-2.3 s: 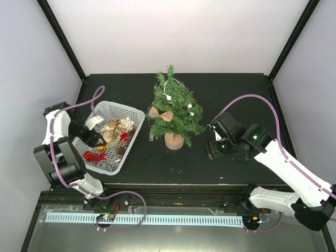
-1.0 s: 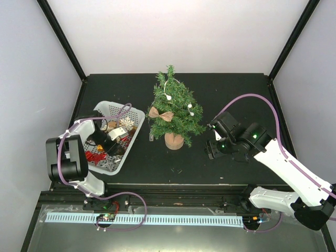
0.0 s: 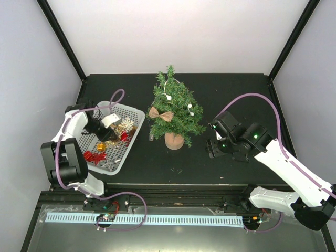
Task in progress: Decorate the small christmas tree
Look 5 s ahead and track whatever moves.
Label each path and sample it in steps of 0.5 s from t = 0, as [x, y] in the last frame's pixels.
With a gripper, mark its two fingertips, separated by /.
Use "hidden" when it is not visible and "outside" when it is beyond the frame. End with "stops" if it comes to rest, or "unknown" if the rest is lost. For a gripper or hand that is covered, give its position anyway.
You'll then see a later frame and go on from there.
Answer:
brown pine cone ornament: [115, 139] [118, 114] [132, 109] [135, 107] [134, 107] [133, 109] [133, 108] [133, 107] [133, 107] [135, 111] [143, 129]
white berry sprig: hidden hidden [139, 132] [144, 127] [143, 128] [138, 132] [136, 131] [132, 128] [138, 127] [148, 129] [150, 125]
left gripper: [113, 140]/[117, 136] [117, 116]/[119, 112] [132, 112]/[133, 108] [134, 109]/[135, 104] [133, 110]/[134, 103] [132, 112]/[133, 104] [132, 111]/[133, 103] [132, 110]/[133, 102] [131, 110]/[133, 102] [132, 107]/[132, 99] [134, 101]/[132, 92]
right gripper: [205, 150]/[205, 147] [207, 144]/[207, 141] [198, 132]/[197, 129] [172, 134]/[172, 130] [149, 130]/[151, 125] [139, 125]/[143, 120] [132, 125]/[138, 118] [130, 125]/[134, 119] [134, 123]/[136, 121] [141, 124]/[143, 123] [145, 127]/[146, 125]

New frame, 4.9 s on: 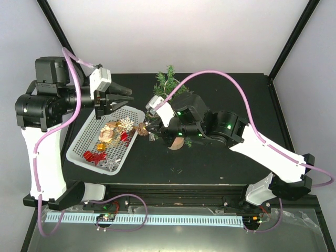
brown pine cone ornament: [142, 129] [148, 128] [150, 128] [152, 127] [154, 124] [156, 119] [155, 118] [153, 116] [151, 113] [144, 107] [133, 97]
white berry sprig: [150, 127] [151, 120] [152, 122] [154, 125] [156, 130] [158, 135] [166, 135] [167, 135] [171, 135] [183, 130] [200, 109]
left gripper: [134, 98]/[132, 92] [136, 117]/[135, 97] [142, 125]/[144, 103] [147, 134]/[153, 110] [150, 132]/[155, 113] [152, 126]/[155, 114] [154, 125]/[155, 113] [153, 123]/[154, 110] [151, 120]/[152, 107] [145, 115]/[146, 103] [135, 101]/[135, 93]
right gripper: [145, 128]/[146, 126] [147, 121]/[148, 119] [148, 122]/[149, 120] [149, 123]/[150, 121] [150, 126]/[151, 124] [152, 130]/[153, 128] [160, 134]/[162, 132] [162, 135]/[163, 133] [165, 134]/[166, 132] [178, 125]/[179, 122] [198, 103]/[198, 101]

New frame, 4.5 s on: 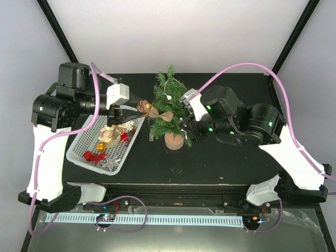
brown pine cone ornament: [144, 107] [132, 96] [146, 148] [145, 161] stops
white berry sprig: [184, 130] [201, 108] [191, 102] [189, 105] [189, 108] [189, 111] [191, 112] [196, 114] [199, 114] [198, 109] [195, 103]
left gripper: [145, 114]/[146, 102] [134, 100]/[134, 92] [134, 96]/[131, 89] [135, 98]/[132, 92] [136, 99]/[133, 93] [140, 100]/[137, 93] [149, 102]/[145, 94] stops
right gripper: [178, 124]/[180, 122] [199, 102]/[200, 99] [190, 94]/[190, 92] [188, 98]/[188, 96] [188, 102]/[188, 99] [189, 105]/[189, 102] [190, 106]/[191, 104] [195, 108]/[195, 106] [198, 108]/[198, 106] [197, 104]/[198, 102] [194, 99]/[194, 97]

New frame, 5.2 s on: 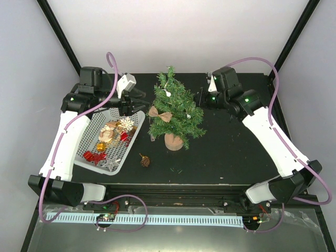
white berry sprig: [195, 102] [193, 107] [192, 110] [192, 110] [193, 109] [193, 107] stops
left gripper: [150, 103]/[146, 94] [150, 103]/[146, 94] [151, 103]/[146, 94] [151, 103]/[146, 94] [151, 103]/[146, 94] [147, 114]/[143, 104] [132, 150]/[134, 140] [132, 170]/[135, 159] [137, 165]/[140, 157] [138, 162]/[141, 155] [139, 159]/[141, 154]
right gripper: [193, 98]/[194, 96] [192, 101]/[192, 99] [191, 103]/[192, 99] [190, 104]/[192, 97] [192, 104]/[194, 98] [204, 108]/[206, 103] [217, 117]/[219, 113] [216, 122]/[218, 118] stops

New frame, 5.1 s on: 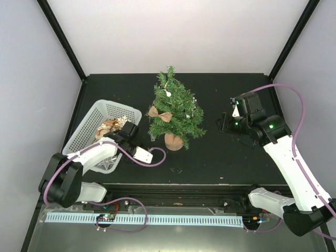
brown pine cone ornament: hidden [144, 162] [144, 157] [144, 158] [144, 152] [149, 118] [158, 101] [170, 105] [174, 107] [180, 109] [180, 109]
left gripper: [140, 157]/[141, 155] [140, 157]/[141, 155] [140, 151]/[141, 150] [140, 149]/[141, 147] [141, 142]/[141, 140] [146, 110]/[146, 108] [155, 93]/[156, 91] [168, 94]/[169, 93] [174, 95]/[175, 94] [179, 97]/[180, 95] [179, 97]/[179, 96]

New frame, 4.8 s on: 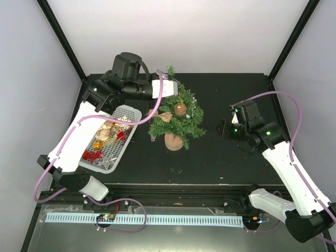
left gripper: [179, 97]/[180, 96] [179, 98]/[179, 96] [179, 97]/[180, 96] [180, 98]/[180, 96] [179, 100]/[179, 98] [178, 100]/[178, 99] [177, 101]/[178, 99] [177, 101]/[178, 99] [177, 101]/[178, 99] [177, 101]/[178, 99] [175, 104]/[176, 99]
right gripper: [216, 129]/[218, 125] [216, 129]/[218, 125] [216, 130]/[218, 125] [216, 129]/[217, 125] [215, 129]/[217, 125] [214, 127]/[216, 123] [198, 122]/[200, 118] [182, 119]/[184, 114] [179, 122]/[182, 116] [180, 116]/[183, 110] [182, 113]/[185, 109]

